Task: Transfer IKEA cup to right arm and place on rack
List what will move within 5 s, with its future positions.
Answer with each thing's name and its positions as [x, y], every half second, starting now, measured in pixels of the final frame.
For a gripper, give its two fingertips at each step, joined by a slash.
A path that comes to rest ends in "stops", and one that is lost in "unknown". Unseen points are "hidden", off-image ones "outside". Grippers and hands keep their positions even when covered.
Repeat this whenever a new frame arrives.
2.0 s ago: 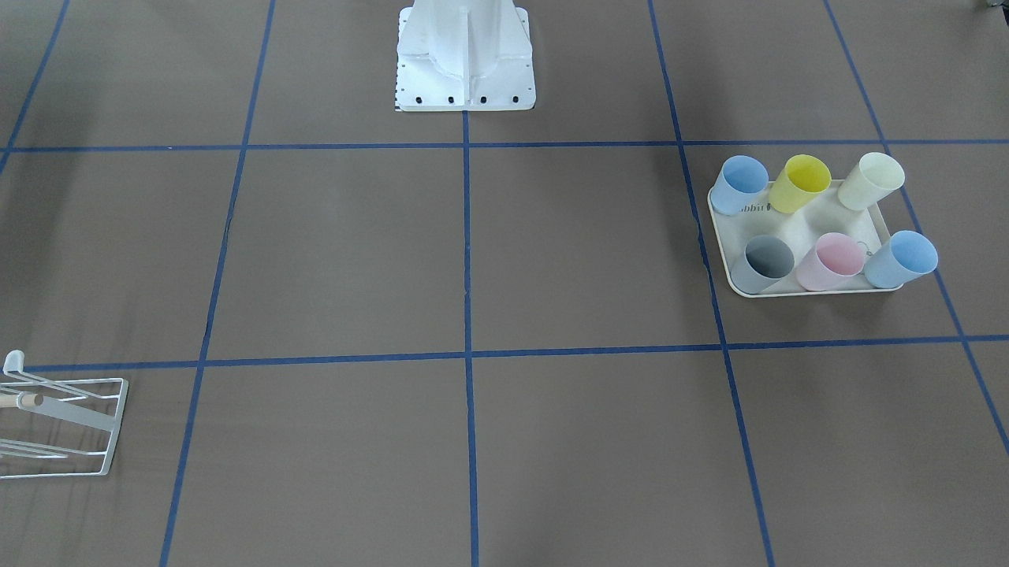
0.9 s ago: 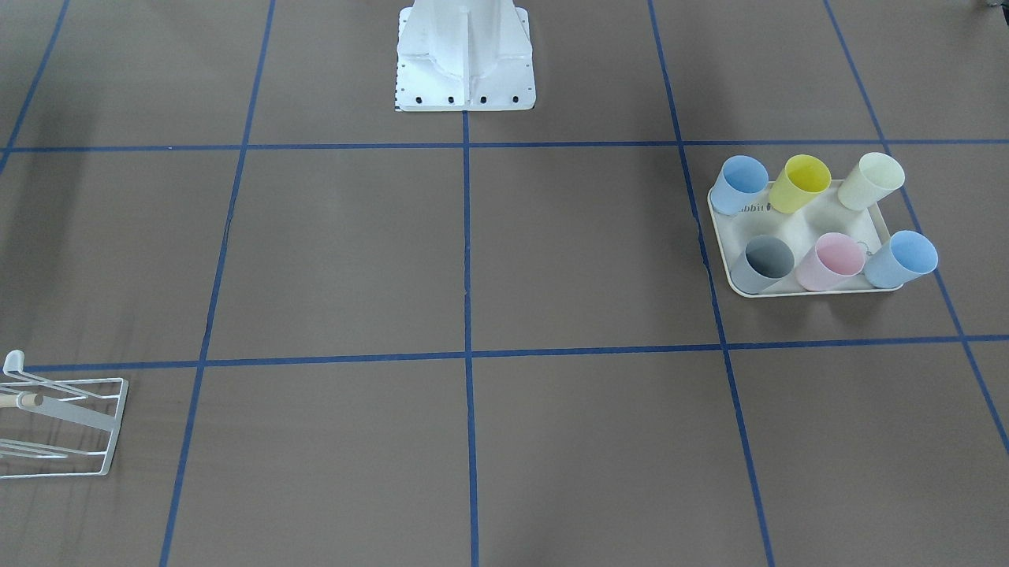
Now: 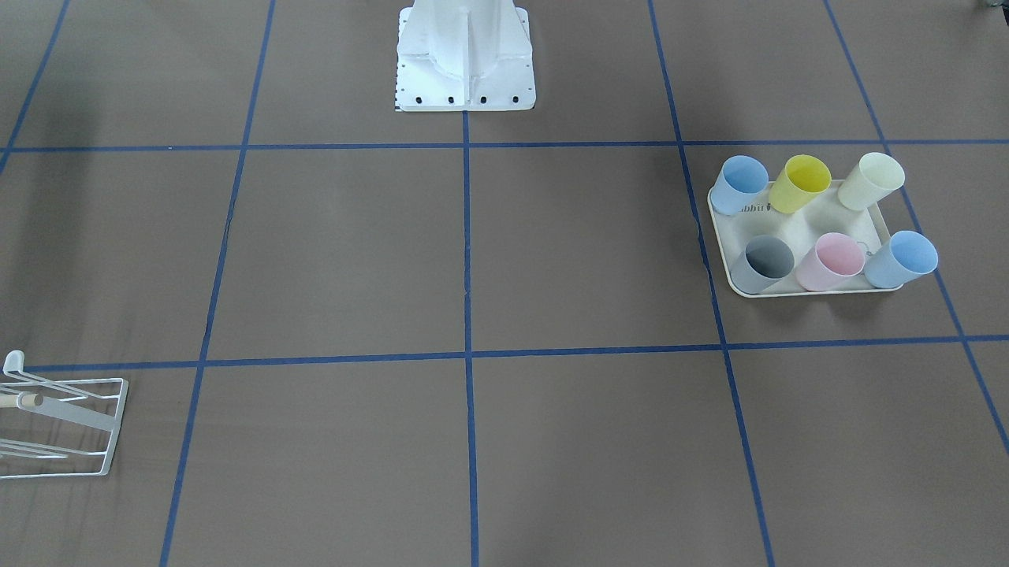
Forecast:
light blue cup: [902, 260] [902, 260] [902, 260] [902, 260] [902, 260] [902, 260] [903, 259] [925, 252] [947, 244] [846, 191] [710, 124]
robot's left gripper: outside outside outside outside/[996, 209] outside/[950, 239] [979, 268]/[919, 252] [950, 269]/[914, 259] [923, 263]/[921, 262] [979, 248]/[977, 247] [1003, 190]/[1001, 190] [815, 124]/[813, 123]
robot's right gripper: outside outside outside [54, 140]/outside [92, 135]/[30, 167] [93, 135]/[31, 166] [93, 135]/[30, 166] [93, 135]/[31, 166] [117, 134]/[54, 173] [195, 148]/[140, 205] [286, 169]/[243, 229]

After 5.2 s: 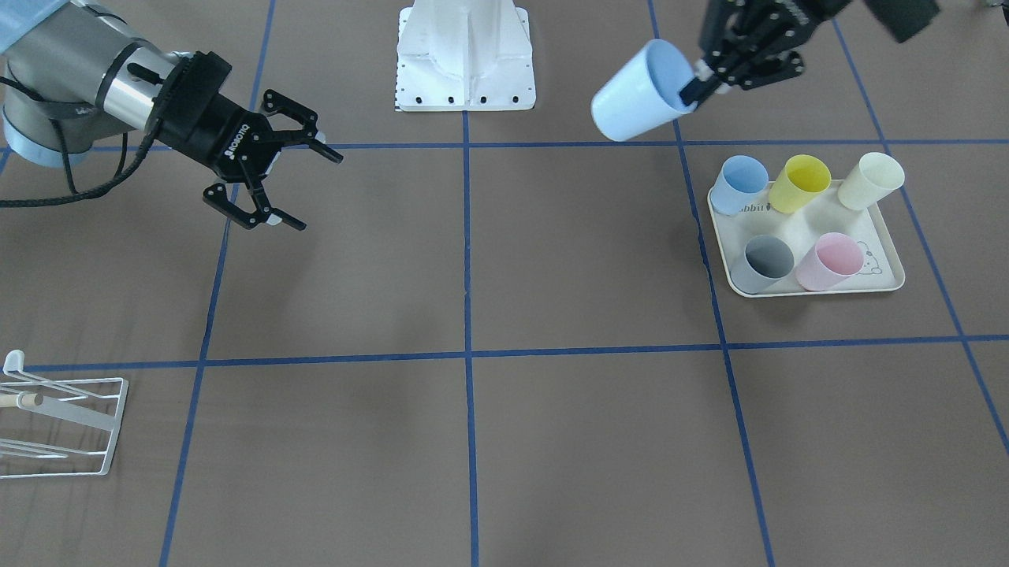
light blue cup: [643, 91] [506, 70] [473, 80] [457, 94] [441, 107] [440, 110] [439, 113] [424, 138] [404, 170] [385, 203] hidden
robot's left gripper: [690, 104]/[688, 103] [539, 83]/[538, 82] [499, 91]/[497, 90] [494, 111]/[493, 109] [480, 121]/[479, 120] [480, 128]/[478, 127] [478, 129]/[477, 128] [477, 127]/[474, 125] [512, 143]/[470, 113] [616, 169]/[554, 138] [824, 184]/[751, 157]
robot's right gripper: [336, 164]/[301, 225] [392, 134]/[369, 193] [415, 121]/[395, 180] [420, 113]/[403, 168] [428, 107]/[412, 161] [431, 105]/[416, 157] [432, 106]/[419, 155] [434, 112]/[423, 151] [430, 116]/[419, 155] [402, 172]/[382, 212] [267, 275]/[227, 314]

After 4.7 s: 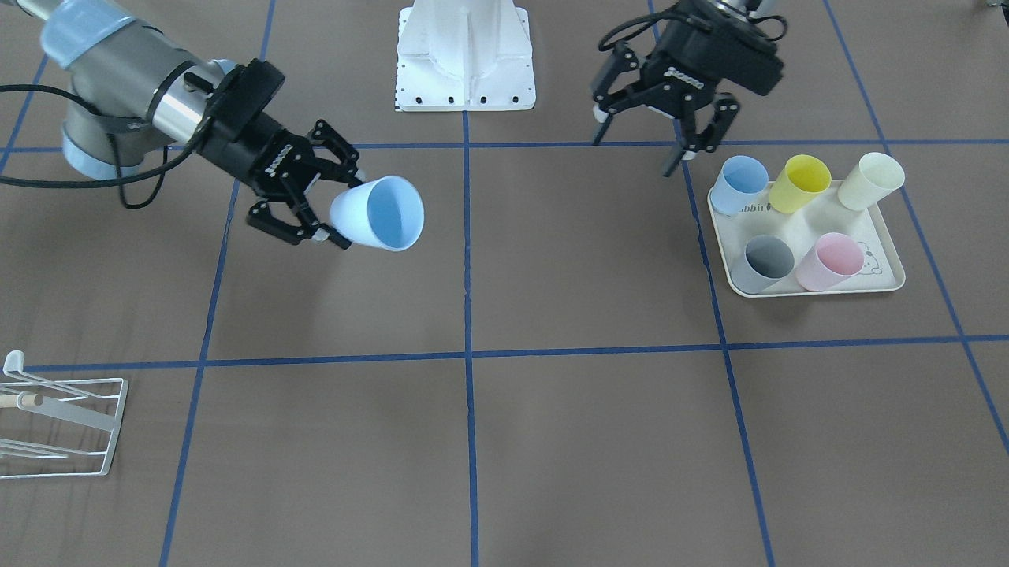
robot's left gripper: [679, 173]/[614, 145] [908, 185]/[829, 158] [990, 168]/[908, 141] stops
robot's right gripper: [366, 210]/[339, 249] [194, 310]/[146, 349] outside outside outside outside outside outside outside outside outside

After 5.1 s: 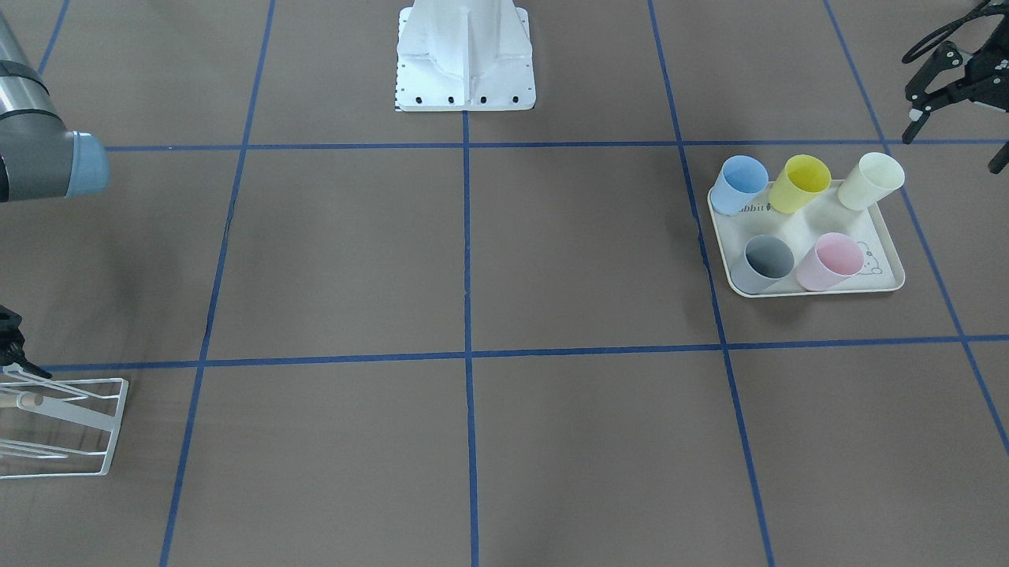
robot's left gripper: [990, 169]/[909, 142] [990, 170]/[910, 143] [989, 170]/[910, 143] [996, 173]/[918, 148] outside/[942, 188] [969, 243]/[904, 228] [921, 265]/[864, 252] [890, 269]/[850, 259] [866, 267]/[853, 264] [859, 265]/[858, 264] [892, 255]/[891, 254]
robot's right gripper: outside outside outside outside [57, 316]/outside [207, 230]/[144, 275] [238, 213]/[179, 259] [238, 215]/[179, 260] [237, 217]/[178, 262] [238, 218]/[178, 263] [249, 214]/[193, 260]

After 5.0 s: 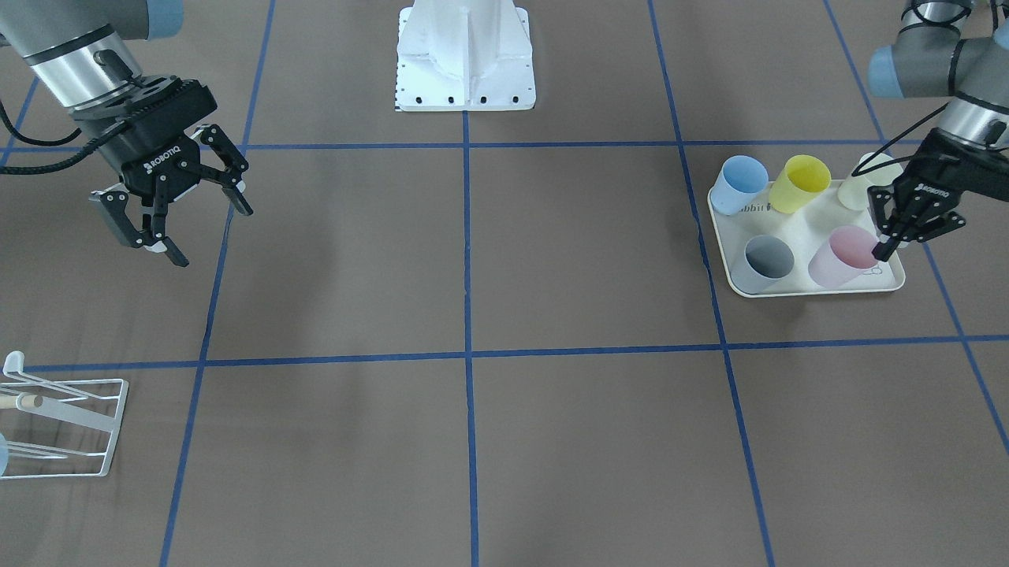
pink cup: [843, 257] [776, 190] [709, 123] [634, 87] [551, 88] [500, 93] [491, 102] [487, 107] [484, 111] [472, 125] [414, 187]
robot's left gripper: [887, 257]/[886, 257] [901, 189]/[900, 189] [750, 103]/[749, 103] [597, 86]/[596, 85] [560, 96]/[559, 95] [539, 111]/[538, 111] [528, 116]/[527, 115] [525, 124]/[524, 123] [526, 123]/[521, 120] [574, 143]/[536, 118] [718, 157]/[658, 134]
robot's right gripper: [246, 215]/[189, 261] [306, 207]/[261, 255] [390, 177]/[360, 227] [448, 141]/[425, 191] [476, 117]/[455, 166] [483, 105]/[464, 154] [484, 104]/[464, 153] [484, 105]/[465, 153] [486, 114]/[472, 149] [483, 121]/[467, 156] [440, 186]/[416, 219]

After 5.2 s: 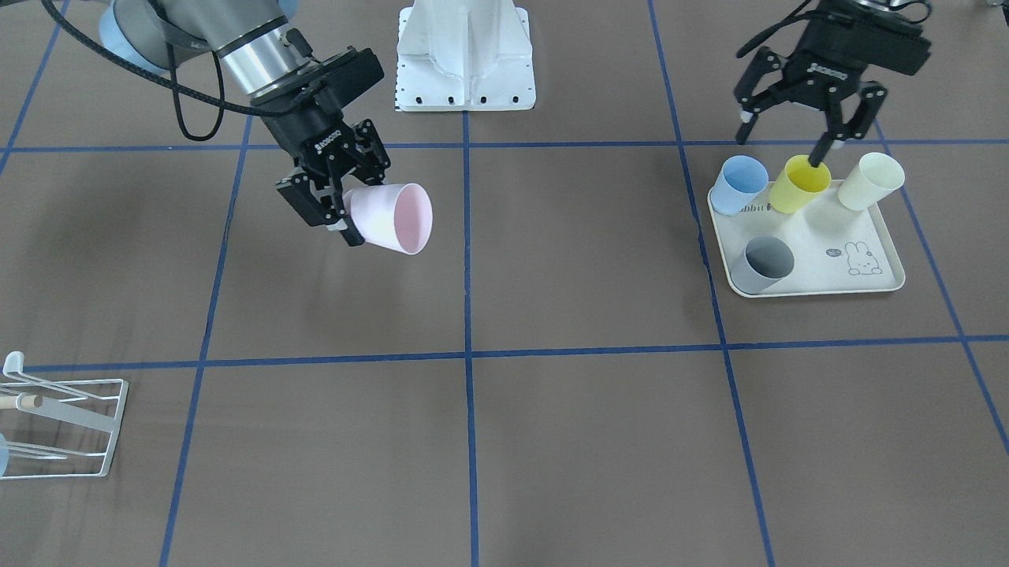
pink cup: [386, 217] [161, 224] [3, 228] hidden hidden hidden hidden hidden [0, 350] [5, 359] [10, 368]
robot's left gripper: [805, 164]/[739, 143] [972, 165]/[891, 145] [996, 164]/[914, 143] stops
robot's right gripper: [391, 211]/[363, 240] [177, 215]/[139, 242] outside outside outside outside outside outside outside stops

